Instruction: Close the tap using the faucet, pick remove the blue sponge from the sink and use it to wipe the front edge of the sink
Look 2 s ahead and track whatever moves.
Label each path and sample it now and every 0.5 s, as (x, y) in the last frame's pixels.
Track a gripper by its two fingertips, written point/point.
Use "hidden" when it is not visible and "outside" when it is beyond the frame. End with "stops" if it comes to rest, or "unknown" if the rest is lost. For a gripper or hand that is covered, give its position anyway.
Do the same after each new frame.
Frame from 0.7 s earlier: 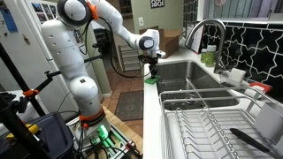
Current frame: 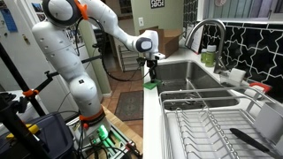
gripper: (153, 83)/(152, 83) (153, 85)/(153, 84) (155, 83)/(153, 79) (156, 76)/(153, 71) (155, 75)/(153, 70)

